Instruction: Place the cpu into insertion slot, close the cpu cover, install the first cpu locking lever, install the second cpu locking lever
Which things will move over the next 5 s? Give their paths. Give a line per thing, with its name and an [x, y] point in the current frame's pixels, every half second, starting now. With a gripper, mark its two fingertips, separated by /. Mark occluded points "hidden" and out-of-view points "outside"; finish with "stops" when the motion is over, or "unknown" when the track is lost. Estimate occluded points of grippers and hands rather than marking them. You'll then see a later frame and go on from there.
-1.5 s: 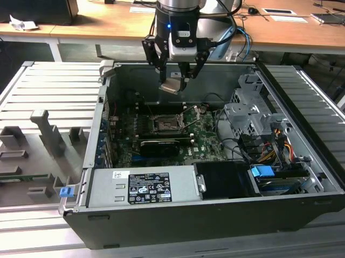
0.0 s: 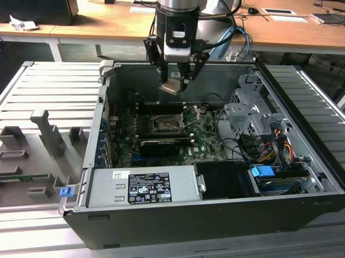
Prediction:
gripper: [181, 91]/[165, 85] [181, 92]/[165, 85] [181, 92]/[166, 84] [181, 92]/[166, 84] [181, 93]/[167, 84] [181, 94]/[168, 85] [181, 95]/[168, 86] [181, 96]/[169, 86] [181, 97]/[169, 87] stops

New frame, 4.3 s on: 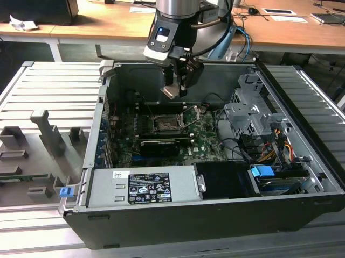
gripper: [181, 97]/[169, 87] [181, 98]/[169, 88] [181, 99]/[169, 89] [180, 99]/[169, 89] [180, 100]/[169, 90] [180, 100]/[170, 90] [180, 101]/[170, 91] [180, 101]/[170, 91] stops

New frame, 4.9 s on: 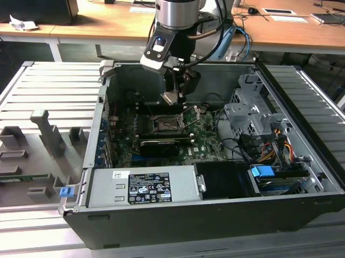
silver square CPU chip: [172, 97] [172, 98] [172, 98] [172, 99] [172, 100] [172, 103] [172, 107] [172, 108] [171, 110] stops
gripper: [180, 104]/[170, 93] [180, 104]/[170, 94] [179, 105]/[170, 95] [179, 106]/[170, 95] [179, 106]/[170, 95] [178, 109]/[172, 98] [177, 114]/[172, 102] [176, 117]/[173, 106] stops

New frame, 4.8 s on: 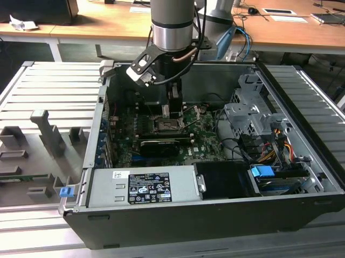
silver square CPU chip: [171, 111] [171, 112] [170, 113] [169, 115] [169, 116] [168, 117] [167, 118] [167, 119] [166, 121] stops
gripper: [174, 119]/[172, 107] [174, 120]/[172, 108] [173, 120]/[171, 109] [172, 122]/[170, 111] [172, 123]/[170, 112] [172, 124]/[170, 112] [171, 124]/[169, 112] [168, 126]/[166, 115] [167, 128]/[166, 117] stops

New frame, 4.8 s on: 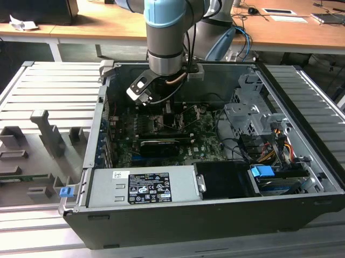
gripper: [167, 129]/[166, 118] [168, 130]/[166, 118] [168, 130]/[167, 119] [168, 130]/[166, 119] [168, 131]/[166, 118] [168, 130]/[166, 117] [168, 127]/[167, 120] [167, 123]/[167, 123] stops

